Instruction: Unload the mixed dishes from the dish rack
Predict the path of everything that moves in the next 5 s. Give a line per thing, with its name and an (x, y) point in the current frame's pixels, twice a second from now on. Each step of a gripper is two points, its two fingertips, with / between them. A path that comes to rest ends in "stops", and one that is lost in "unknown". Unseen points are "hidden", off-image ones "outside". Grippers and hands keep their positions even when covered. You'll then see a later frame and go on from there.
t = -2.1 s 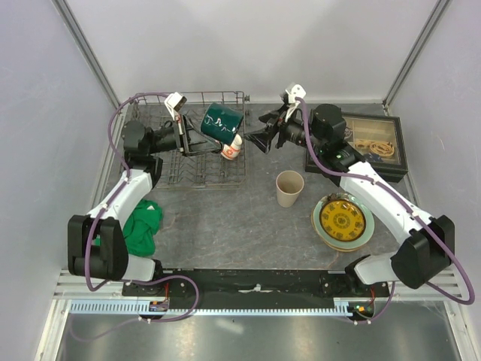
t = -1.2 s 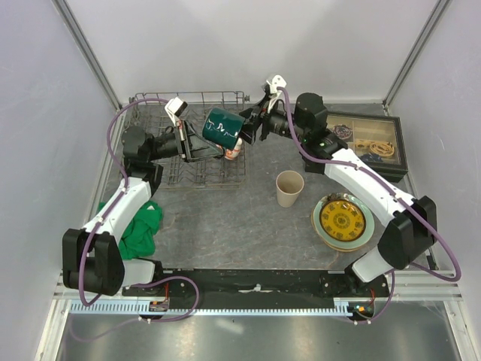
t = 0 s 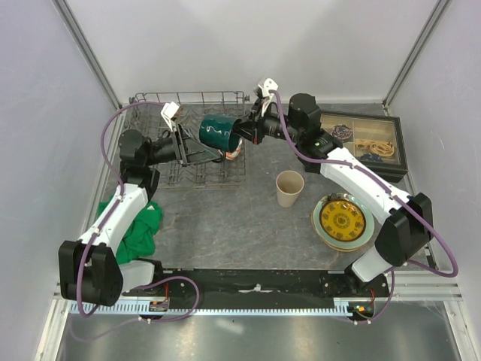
dark green mug: (219, 133) (233, 142) (252, 161) (280, 193) (293, 211) (295, 220) (295, 225) stops
robot's left gripper: (221, 155)/(219, 154) (215, 155)/(216, 156) (198, 137)/(210, 138) (186, 136)/(203, 137) stops
robot's right gripper: (230, 126)/(230, 125) (238, 129)/(239, 128) (263, 151)/(264, 150) (294, 187)/(295, 186) (304, 205)/(305, 204) (304, 213)/(304, 212) (300, 213)/(300, 212) (301, 214)/(301, 214) (302, 218)/(303, 217) (301, 219)/(302, 215) (298, 218)/(301, 210)

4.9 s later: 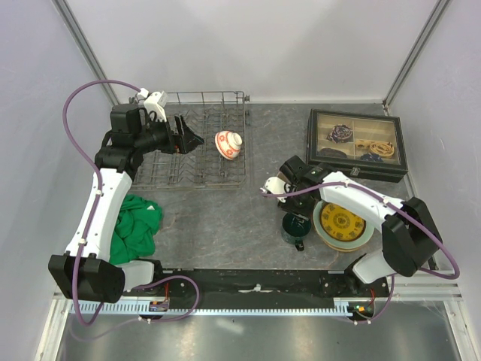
robot's left gripper: (184, 138)/(203, 140) (186, 138)/(204, 140) (195, 138)/(212, 141) (205, 138)/(221, 139) (213, 139)/(227, 140) (222, 139)/(232, 138) (224, 142)/(233, 139) (229, 146)/(233, 144) (231, 146)/(232, 145) (231, 145)/(231, 145) (231, 141)/(231, 141)
robot's right gripper: (299, 219)/(301, 212) (296, 213)/(301, 199) (297, 209)/(304, 191) (295, 202)/(308, 177) (295, 192)/(309, 167) (296, 195)/(311, 170) (298, 197)/(313, 172) stops

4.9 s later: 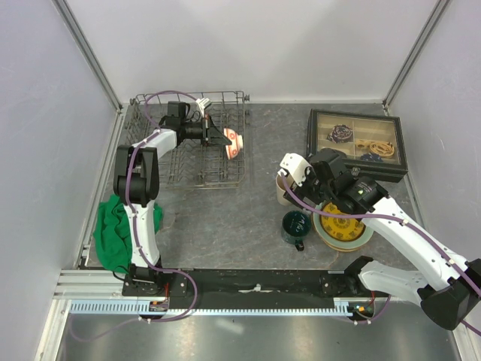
orange and white patterned bowl: (233, 144) (229, 129) (222, 125) (222, 146) (233, 189) (233, 204) hidden hidden hidden hidden hidden
robot's left gripper: (231, 143)/(231, 143) (227, 130)/(227, 130) (221, 128)/(221, 128) (222, 156)/(222, 156) (232, 201)/(232, 201) (231, 217)/(231, 217) (236, 226)/(236, 226) (244, 233)/(244, 233) stops
robot's right gripper: (298, 200)/(312, 175) (298, 200)/(312, 176) (300, 195)/(317, 172) (311, 181)/(334, 162) (321, 172)/(347, 158) (320, 173)/(346, 159) (321, 174)/(347, 160) stops

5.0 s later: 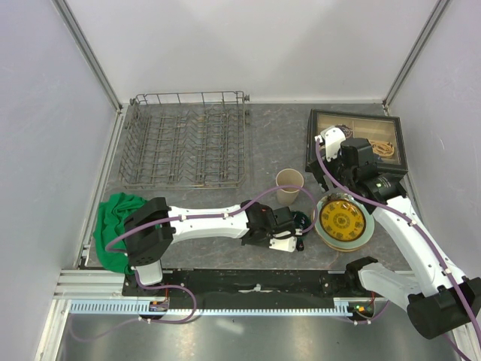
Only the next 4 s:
robot's left gripper: (247, 234)/(247, 234) (248, 232)/(247, 235) (249, 230)/(247, 239) (250, 222)/(248, 238) (249, 199)/(249, 222) (223, 161)/(234, 188) (204, 137)/(225, 159) (178, 125)/(204, 139) (159, 126)/(187, 133)
robot's right gripper: (320, 177)/(345, 163) (320, 177)/(344, 163) (320, 178)/(344, 164) (320, 178)/(345, 164) (320, 179)/(345, 165) (329, 173)/(355, 160) (341, 159)/(371, 149) (346, 145)/(378, 140) (341, 131)/(373, 127)

